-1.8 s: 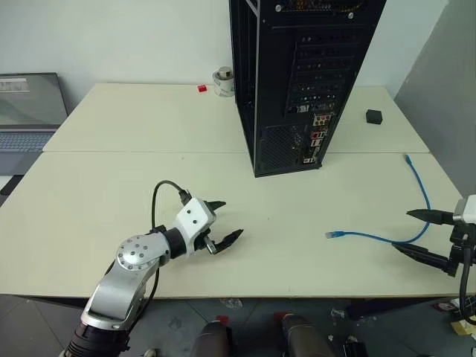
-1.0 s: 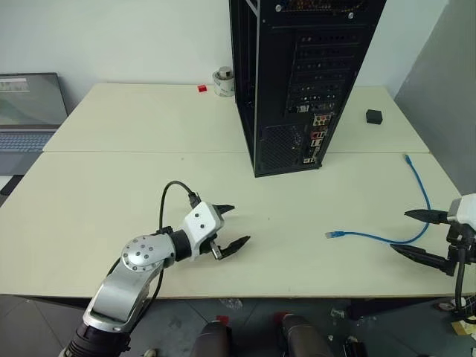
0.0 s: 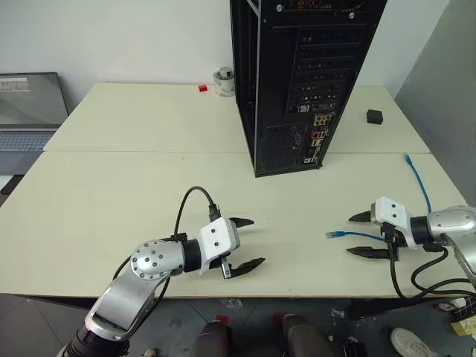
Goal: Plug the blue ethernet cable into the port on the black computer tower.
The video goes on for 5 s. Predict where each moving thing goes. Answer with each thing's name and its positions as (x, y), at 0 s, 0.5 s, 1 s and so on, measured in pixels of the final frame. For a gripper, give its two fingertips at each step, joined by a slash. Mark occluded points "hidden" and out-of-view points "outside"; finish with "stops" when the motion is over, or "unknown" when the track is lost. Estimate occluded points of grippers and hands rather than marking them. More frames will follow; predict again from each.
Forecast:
blue ethernet cable: (414, 239) (414, 239) (385, 240) (360, 240) (357, 241) (355, 241) (352, 238) (349, 236) (349, 236) (348, 239) (347, 242)
left gripper: (254, 222)/(266, 259) (255, 224)/(266, 261) (260, 217)/(270, 252) (267, 214)/(274, 244) (271, 222)/(274, 234) (272, 225)/(272, 232) (272, 217)/(272, 224) (272, 210)/(271, 216) (272, 207)/(271, 215) (271, 203)/(271, 215) (271, 198)/(270, 214)
right gripper: (348, 219)/(346, 250) (347, 230)/(346, 237) (318, 228)/(317, 234) (292, 226)/(292, 230) (289, 226)/(289, 230) (292, 222)/(292, 233) (290, 211)/(286, 233) (283, 204)/(276, 228) (278, 202)/(273, 220) (279, 204)/(276, 216) (279, 206)/(278, 213)

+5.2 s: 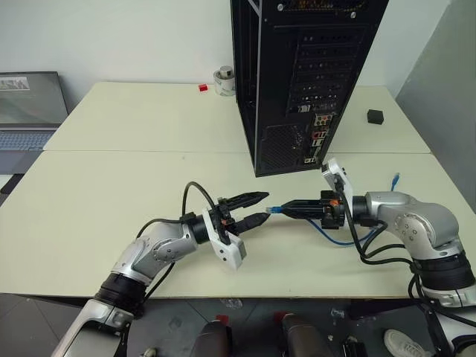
blue ethernet cable: (349, 243) (358, 229) (356, 217) (350, 212) (347, 211) (345, 211) (343, 211) stops
left gripper: (269, 193)/(270, 214) (254, 173)/(269, 197) (257, 167)/(284, 184) (255, 161)/(283, 178) stops
right gripper: (280, 207)/(280, 212) (311, 164)/(311, 169) (324, 145)/(321, 149) (319, 140)/(316, 144) (320, 137)/(317, 142) (318, 137)/(315, 141) (316, 137)/(313, 141) stops

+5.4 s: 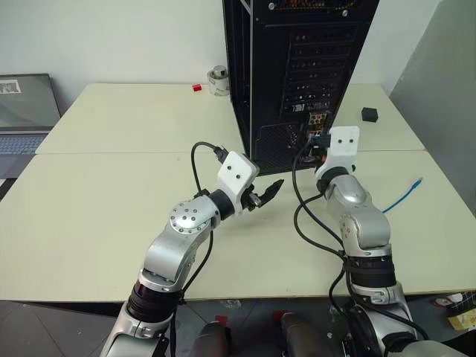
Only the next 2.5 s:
left gripper: (255, 162)/(284, 179) (255, 162)/(284, 179) (255, 162)/(284, 179) (255, 162)/(284, 180) (250, 159)/(274, 178) (246, 155)/(261, 176)
right gripper: (315, 138)/(312, 142) (314, 136)/(311, 141) (311, 134)/(309, 139) (310, 134)/(307, 138) (325, 139)/(310, 154) (340, 147)/(315, 168)

